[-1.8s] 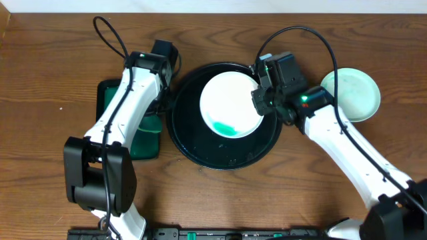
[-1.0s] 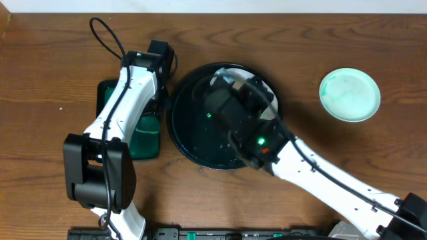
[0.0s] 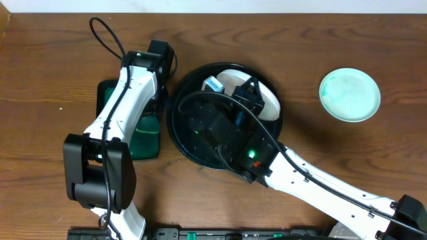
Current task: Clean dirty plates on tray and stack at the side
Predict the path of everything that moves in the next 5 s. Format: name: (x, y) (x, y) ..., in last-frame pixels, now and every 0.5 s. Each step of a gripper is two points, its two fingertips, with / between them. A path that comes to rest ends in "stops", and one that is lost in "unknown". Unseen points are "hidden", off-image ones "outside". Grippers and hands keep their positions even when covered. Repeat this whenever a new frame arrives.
white plate: (248, 95) (252, 89) (241, 98) (236, 99) (318, 79) (352, 93) (346, 93) stops
green sponge: (147, 115) (147, 115) (147, 115) (147, 115) (147, 115) (147, 115) (147, 115) (141, 109) (138, 117) stops
robot's left gripper: (144, 114)/(149, 113) (144, 114)/(148, 114) (144, 115)/(148, 114) (144, 115)/(149, 114) (144, 115)/(149, 114) (145, 114)/(149, 113) (145, 114)/(149, 113) (137, 107)/(140, 106) (131, 115)/(150, 109) (123, 98)/(147, 91) (92, 112)/(130, 108)
robot's right gripper: (255, 79)/(255, 79) (254, 79)/(254, 79) (249, 85)/(249, 85) (265, 91)/(265, 91) (351, 92)/(351, 92) (379, 110)/(379, 110) (364, 99)/(377, 115) (349, 81)/(366, 96) (313, 81)/(340, 93) (306, 78)/(342, 79) (323, 79)/(370, 71)

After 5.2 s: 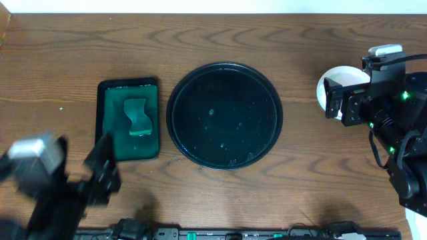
robot's left gripper: (63, 142)/(105, 137) (48, 166)/(91, 161) (62, 188)/(104, 182) (65, 195)/(106, 189) stops
robot's right gripper: (326, 80)/(374, 72) (323, 90)/(370, 81) (322, 98)/(368, 90) (322, 108)/(366, 100) (322, 108)/(366, 100) (322, 108)/(366, 100) (322, 108)/(366, 100) (322, 108)/(367, 100) (329, 98)/(374, 94) (323, 123)/(358, 121) (318, 129)/(352, 127)

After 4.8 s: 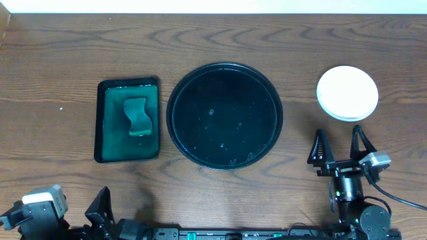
robot's left gripper: (65, 195)/(106, 189) (65, 195)/(106, 189) (65, 195)/(106, 189) (65, 195)/(106, 189) (65, 195)/(106, 189) (65, 195)/(106, 189) (61, 155)/(100, 146) (89, 134)/(117, 124) (104, 136)/(127, 127) (113, 143)/(135, 133) (114, 142)/(138, 133)
robot's right gripper: (320, 129)/(354, 126) (312, 132)/(344, 132) (309, 136)/(340, 137) stops

